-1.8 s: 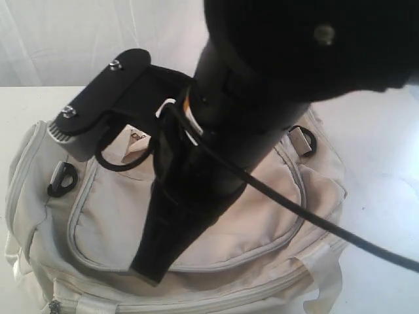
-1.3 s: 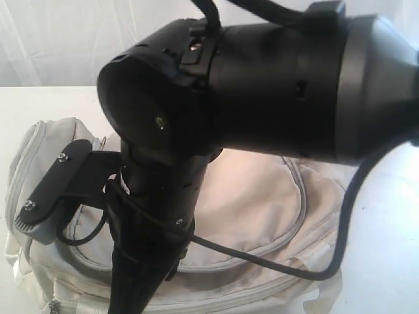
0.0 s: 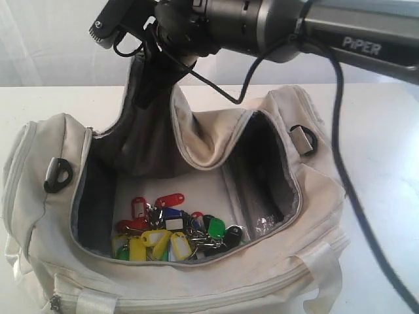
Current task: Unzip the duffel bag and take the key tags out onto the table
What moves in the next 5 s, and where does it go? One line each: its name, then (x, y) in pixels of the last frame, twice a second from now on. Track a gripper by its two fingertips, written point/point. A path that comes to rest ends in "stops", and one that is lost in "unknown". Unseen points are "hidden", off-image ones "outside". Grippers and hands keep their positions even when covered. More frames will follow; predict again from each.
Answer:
ring of colourful key tags: (175, 232) (175, 232) (175, 232) (175, 232) (175, 232) (175, 232) (175, 232) (175, 232) (176, 233) (181, 230) (199, 216)
robot's right gripper: (161, 70)/(162, 69) (185, 79)/(192, 71) (184, 75)/(212, 48) (170, 65)/(170, 65) (160, 185)/(160, 185) (213, 111)/(213, 111) (264, 89)/(264, 89) (182, 203)/(182, 203) (166, 254)/(194, 211) (192, 233)/(202, 219) (209, 193)/(217, 182)

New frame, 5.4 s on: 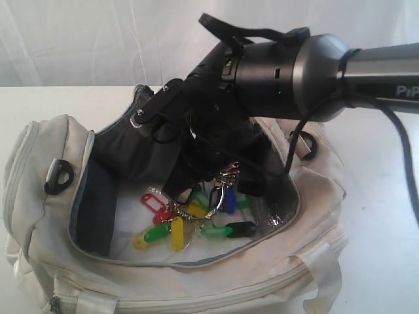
ring of colourful key tags: (198, 209) (195, 186) (183, 143) (197, 137) (244, 111) (372, 108) (388, 164) (366, 229) (367, 242) stops
robot's right gripper: (197, 177)/(205, 167) (189, 139)/(199, 129) (182, 94)/(194, 84) (194, 97)/(205, 87) (254, 43)/(268, 30) (404, 29)/outside outside (355, 189)/(368, 184) (333, 203)/(363, 199) (369, 161)/(388, 159) outside

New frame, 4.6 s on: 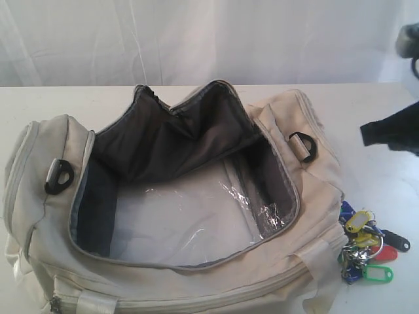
robot's right gripper: (391, 141)/(395, 141) outside outside stops

